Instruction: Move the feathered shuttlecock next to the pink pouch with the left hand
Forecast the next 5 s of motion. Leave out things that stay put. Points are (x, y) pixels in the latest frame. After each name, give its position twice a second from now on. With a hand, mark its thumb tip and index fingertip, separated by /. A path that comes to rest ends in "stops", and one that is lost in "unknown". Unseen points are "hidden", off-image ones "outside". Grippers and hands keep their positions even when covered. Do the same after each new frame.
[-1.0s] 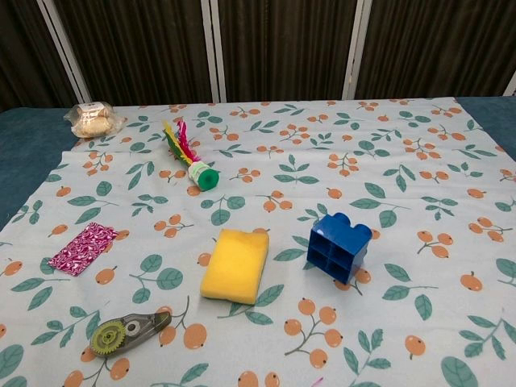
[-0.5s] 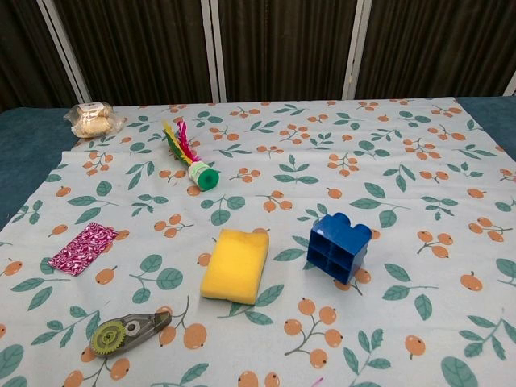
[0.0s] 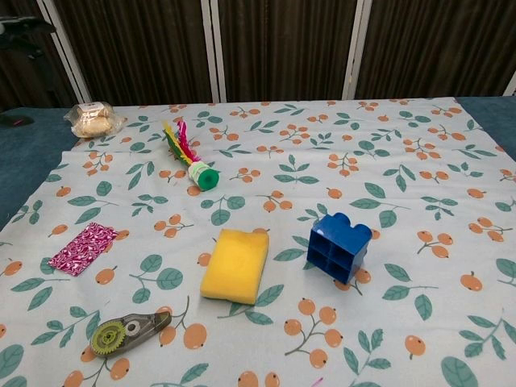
left robot hand: (31, 121)/(53, 94) (103, 119)/(120, 99) (135, 128)/(149, 111) (157, 140)/(170, 125) (175, 147)/(185, 135) (171, 150)/(182, 137) (170, 150)/(177, 142) (172, 154)/(180, 145) (174, 155)/(181, 148) (174, 155)/(179, 149) (174, 150)/(178, 145)

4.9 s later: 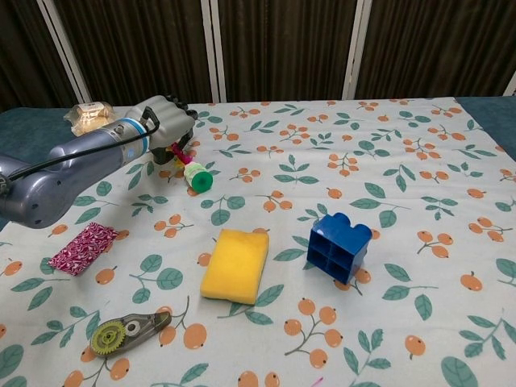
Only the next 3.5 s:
feathered shuttlecock: (184, 160) (186, 142) (175, 129) (141, 131) (116, 162) (119, 187) (121, 190) (129, 186)
left robot hand: (173, 155)/(177, 150) (177, 129)/(181, 123) (164, 116)/(172, 111) (128, 118)/(138, 114) (104, 150)/(114, 146) (106, 174)/(116, 170) (105, 177)/(155, 136) outside

